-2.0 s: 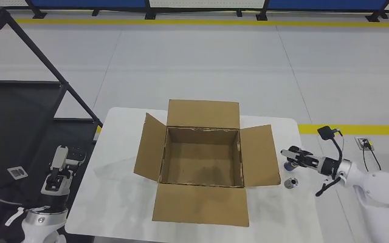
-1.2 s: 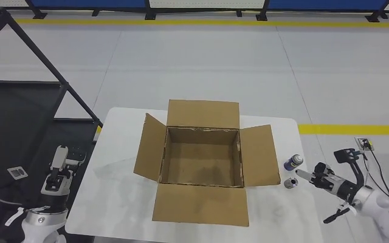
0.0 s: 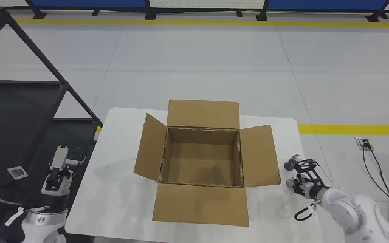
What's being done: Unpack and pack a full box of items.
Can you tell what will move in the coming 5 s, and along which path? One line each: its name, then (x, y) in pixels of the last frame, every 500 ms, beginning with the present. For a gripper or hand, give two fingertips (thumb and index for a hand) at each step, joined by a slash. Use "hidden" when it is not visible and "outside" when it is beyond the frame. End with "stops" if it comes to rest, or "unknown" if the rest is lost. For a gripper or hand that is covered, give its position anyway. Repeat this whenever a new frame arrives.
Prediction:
silver metal cylinder: (292, 183) (293, 161) hidden hidden hidden hidden hidden hidden (198, 156) stops
robot's right gripper: (286, 182)/(298, 178) (316, 155)/(322, 154) (232, 162)/(238, 157) (183, 158)/(188, 154) (191, 149)/(196, 146) (195, 154)/(199, 151) (186, 162)/(207, 146) (192, 169)/(220, 146) (283, 132)/(320, 128) (294, 158)/(323, 156) (284, 166)/(313, 158)

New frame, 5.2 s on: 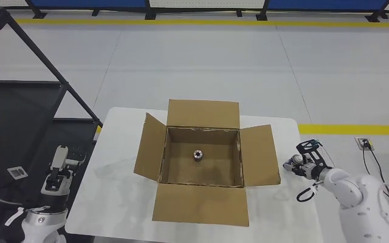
blue spray can: (293, 162) (287, 148) (261, 150) (227, 165) hidden (217, 158) stops
robot's left gripper: (76, 148)/(62, 148) (76, 148)/(62, 148) (76, 148)/(62, 148) (76, 148)/(62, 148) (76, 148)/(62, 148) (76, 148)/(62, 148) (76, 148)/(62, 148) (108, 149)/(110, 142) (147, 158)/(154, 158) (172, 160)/(186, 162) (179, 160)/(195, 159)
robot's right gripper: (283, 166)/(306, 159) (298, 146)/(306, 145) (247, 156)/(255, 150) (207, 160)/(214, 154) (210, 160)/(218, 153) (207, 166)/(228, 149) (217, 173)/(250, 148) (228, 167)/(256, 148) (280, 152)/(283, 148) (272, 157)/(266, 153) (249, 164)/(240, 157)

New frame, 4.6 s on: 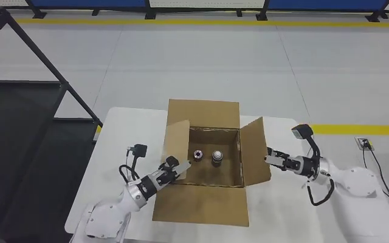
robot's left gripper: (175, 161)/(190, 163) (179, 160)/(195, 159) (181, 160)/(199, 158) (182, 161)/(200, 158) (184, 160)/(201, 155) (185, 158)/(201, 154) (158, 146)/(162, 145) (129, 151)/(120, 148) (140, 160)/(139, 154) (143, 197)/(146, 193) (158, 210)/(165, 210)
robot's right gripper: (267, 159)/(260, 153) (249, 164)/(240, 157) (235, 157)/(226, 157) (214, 153)/(216, 156) (210, 155)/(215, 157) (213, 151)/(215, 153) (244, 153)/(231, 146) (260, 132)/(247, 131) (233, 111)/(236, 120) (235, 94)/(245, 109) (232, 98)/(238, 115)

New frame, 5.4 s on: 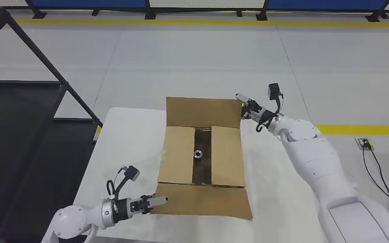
robot's left gripper: (165, 200)/(166, 199) (164, 174)/(159, 170) (169, 160)/(172, 152) (172, 157)/(181, 150) (175, 155)/(187, 148) (176, 153)/(188, 145) (135, 139)/(126, 126) (131, 142)/(122, 128) (140, 169)/(135, 155) (146, 179)/(142, 162) (145, 167)/(135, 148)
robot's right gripper: (237, 94)/(240, 111) (242, 93)/(237, 106) (225, 107)/(227, 120) (230, 121)/(232, 138) (227, 121)/(230, 140) (223, 126)/(228, 146) (226, 131)/(230, 146) (226, 131)/(230, 146) (223, 134)/(227, 148) stops

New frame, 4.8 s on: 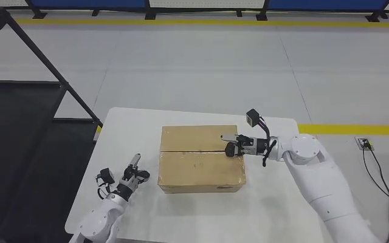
clear tape strip: (129, 169) (129, 168) (129, 168) (129, 166) (119, 154) (110, 142) (111, 142) (126, 160) (135, 163) stops
robot's left gripper: (145, 173)/(138, 154) (141, 161)/(129, 144) (145, 176)/(139, 157) (146, 170)/(136, 151) (132, 159)/(116, 143) (131, 146)/(115, 131) (134, 144)/(125, 130) (113, 165)/(106, 149) (129, 181)/(133, 162) (140, 177)/(141, 157) (138, 171)/(135, 152)

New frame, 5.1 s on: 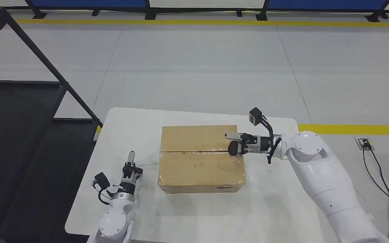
clear tape strip: (135, 162) (135, 163) (137, 163) (136, 163) (133, 164) (131, 165) (127, 165) (124, 166) (125, 167) (130, 166) (132, 166)
robot's left gripper: (136, 170)/(132, 151) (115, 167)/(104, 149) (144, 178)/(144, 161) (150, 165)/(147, 148) (133, 167)/(127, 153) (129, 170)/(123, 155) (127, 172)/(122, 157) (126, 171)/(120, 156) (117, 175)/(108, 160) (140, 185)/(140, 167) (149, 173)/(141, 153)

